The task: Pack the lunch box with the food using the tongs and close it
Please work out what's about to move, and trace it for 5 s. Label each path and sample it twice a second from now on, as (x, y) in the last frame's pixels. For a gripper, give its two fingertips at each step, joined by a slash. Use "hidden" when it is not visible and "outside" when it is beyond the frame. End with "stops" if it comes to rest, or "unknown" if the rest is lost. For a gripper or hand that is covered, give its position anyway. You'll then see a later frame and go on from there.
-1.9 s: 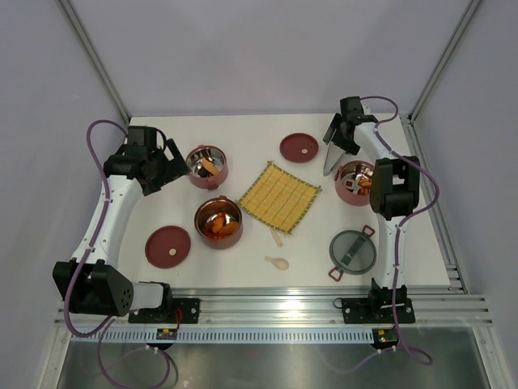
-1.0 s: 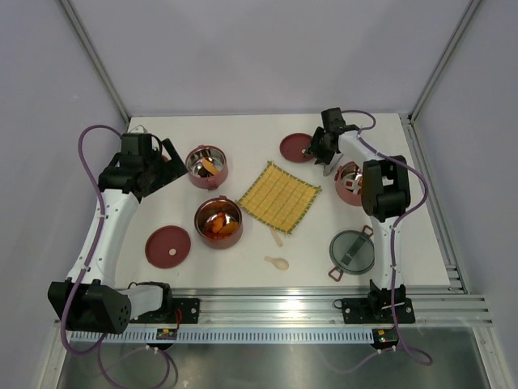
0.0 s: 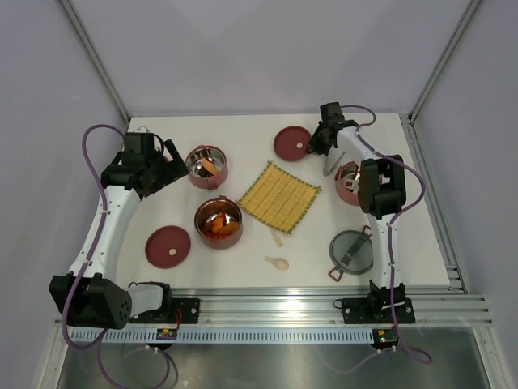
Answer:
small maroon lid: (293, 143) (318, 154) (343, 164) (357, 171) (360, 175) (361, 178) stops
robot's right gripper: (308, 152)/(308, 152) (329, 151)/(329, 151) (365, 179)/(365, 179) (373, 187)/(373, 187) (373, 191)/(373, 191) (377, 180)/(385, 191) (363, 156)/(370, 161) (360, 174)/(370, 178) (367, 174)/(376, 177) (360, 175)/(370, 179) (361, 168)/(371, 172)

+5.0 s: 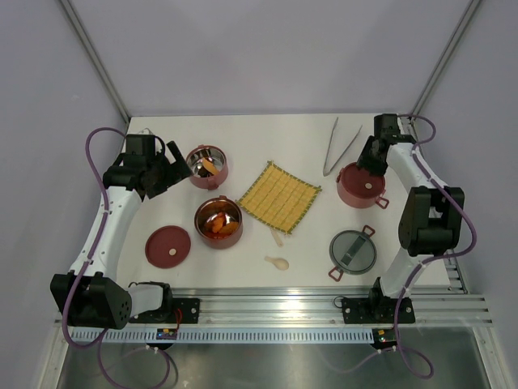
small maroon lid: (153, 168) (153, 168) (153, 168) (153, 168) (153, 168) (153, 168) (152, 169) (152, 167) (159, 175) (161, 173) (164, 150)
robot's left gripper: (166, 187)/(191, 173) (166, 189)/(190, 174) (166, 190)/(190, 175) (166, 197)/(191, 182) (149, 202)/(171, 184) (146, 200)/(158, 185) (150, 191)/(159, 175) (148, 187)/(153, 177) (150, 186)/(150, 186) (148, 194)/(148, 194) (143, 158)/(143, 157)
robot's right gripper: (360, 170)/(370, 174) (358, 170)/(369, 175) (354, 173)/(365, 178) (349, 155)/(361, 160) (344, 164)/(357, 169) (353, 160)/(365, 166) (354, 174)/(367, 179) (356, 189)/(370, 194) stops

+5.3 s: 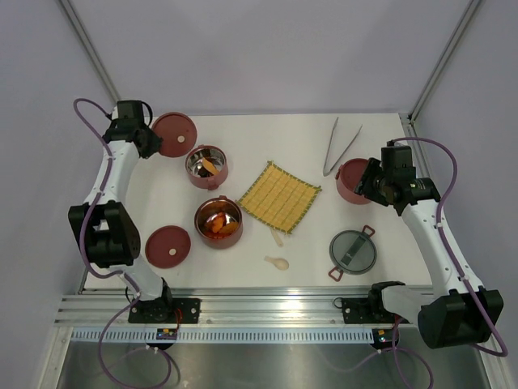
small maroon lid: (173, 135) (194, 148) (201, 154) (206, 157) stops
robot's left gripper: (156, 149)/(156, 149) (176, 158)/(176, 158) (188, 165)/(188, 165) (187, 168)/(187, 168) (187, 169)/(187, 169) (187, 167)/(187, 167) (183, 170)/(190, 165) (179, 167)/(192, 159) (190, 140)/(204, 134) (193, 159)/(207, 155) (187, 140)/(201, 134)

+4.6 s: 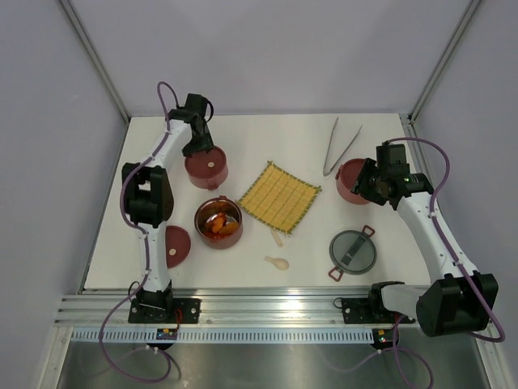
large pink lunch box bowl: (219, 223) (219, 223) (219, 223) (219, 223) (219, 223) (217, 223) (205, 226) (209, 226) (221, 225) stops
robot's left gripper: (192, 155)/(205, 151) (190, 148)/(204, 143) (195, 160)/(209, 156) (184, 149)/(199, 144) (178, 197)/(193, 193) (179, 231)/(194, 224) (176, 229)/(187, 222) (179, 225)/(192, 217) (197, 217)/(211, 211) (174, 208)/(191, 199) (169, 231)/(182, 222)

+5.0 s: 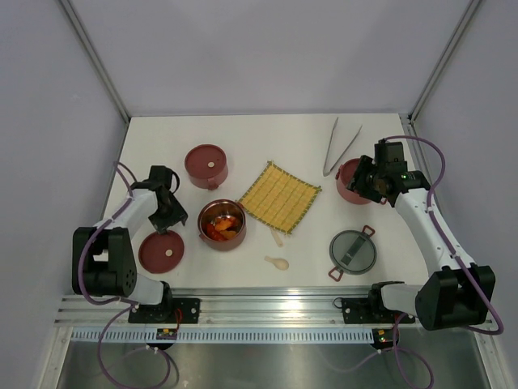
large maroon lid: (161, 251) (161, 232) (161, 213) (195, 206) (214, 213) (220, 219) stops
robot's left gripper: (169, 232)/(182, 223) (176, 235)/(179, 233) (180, 199)/(180, 199) (222, 197)/(222, 197) (239, 211)/(240, 211) (242, 221)/(244, 221) (240, 213)/(248, 214) (223, 220)/(230, 220) (220, 214)/(227, 214) (217, 211)/(226, 210) (188, 168)/(198, 165)
robot's right gripper: (347, 187)/(360, 193) (347, 186)/(361, 193) (350, 187)/(364, 193) (351, 188)/(365, 194) (351, 189)/(366, 195) (351, 189)/(366, 196) (351, 189)/(366, 196) (351, 189)/(366, 196) (353, 188)/(367, 195) (355, 192)/(369, 199) (355, 193)/(370, 199)

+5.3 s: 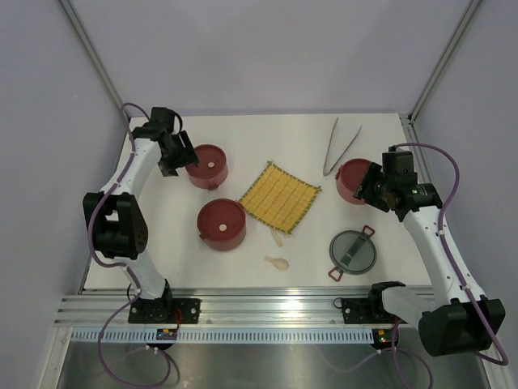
small maroon lid: (206, 161) (206, 161) (206, 161) (203, 168) (202, 175) (203, 175) (204, 176) stops
pink lunch box bowl with handles: (206, 167) (206, 167) (206, 167) (204, 173) (203, 181) (203, 181) (205, 181) stops
robot's left gripper: (178, 174)/(196, 165) (184, 166)/(198, 158) (185, 170)/(189, 168) (184, 186)/(189, 182) (185, 180)/(199, 173) (172, 174)/(193, 161) (188, 185)/(199, 177) (196, 201)/(208, 190) (178, 180)/(196, 167) (172, 177)/(189, 164) (176, 181)/(191, 170)
robot's right gripper: (355, 194)/(369, 200) (354, 193)/(369, 199) (355, 191)/(369, 198) (354, 191)/(368, 198) (352, 192)/(366, 199) (351, 192)/(365, 199) (352, 191)/(366, 198) (353, 191)/(367, 198) (353, 194)/(367, 201) (320, 184)/(334, 188) (239, 179)/(252, 179)

